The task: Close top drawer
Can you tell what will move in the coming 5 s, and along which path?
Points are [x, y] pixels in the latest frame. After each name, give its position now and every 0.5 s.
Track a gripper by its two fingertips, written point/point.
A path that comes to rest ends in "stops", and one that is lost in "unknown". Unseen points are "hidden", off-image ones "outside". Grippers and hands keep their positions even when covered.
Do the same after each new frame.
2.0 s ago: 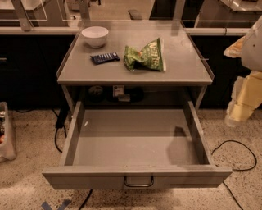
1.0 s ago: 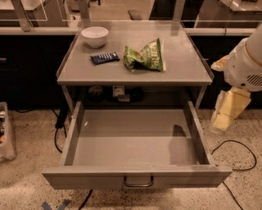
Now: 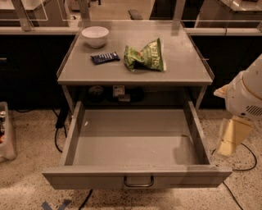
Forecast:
robot gripper with yellow fingers: [214, 94]/[221, 157] [214, 97]/[220, 162] [209, 106]/[217, 171] [205, 116]/[217, 182] [208, 123]/[224, 193] [206, 135]/[221, 208] [207, 141]/[224, 208] [209, 159]/[230, 208] [200, 176]/[222, 208] [189, 186]/[211, 208] [184, 185]/[206, 208]

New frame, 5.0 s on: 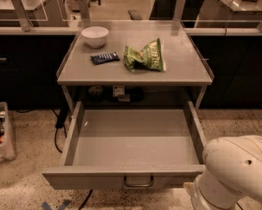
gray top drawer: [136, 147] [136, 147] [136, 147] [136, 146] [136, 144] [135, 139] [135, 132] [135, 128] [135, 121] [135, 115] [134, 113]
robot gripper with yellow fingers: [184, 185]/[206, 208] [179, 182]/[200, 208] [178, 177]/[197, 208] [174, 173]/[196, 208] [174, 169]/[196, 208] [172, 162]/[195, 208] [170, 152]/[190, 208] [167, 146]/[186, 199] [162, 135]/[182, 184] [159, 126]/[180, 172] [158, 123]/[179, 166]

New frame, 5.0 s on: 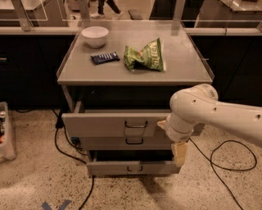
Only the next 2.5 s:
gray top drawer: [134, 113] [134, 108] [134, 106] stops
robot gripper with yellow fingers: [158, 123]/[179, 166] [153, 118]/[175, 158] [152, 115]/[175, 154] [155, 113]/[178, 151] [158, 110]/[182, 145] [163, 110]/[189, 148]

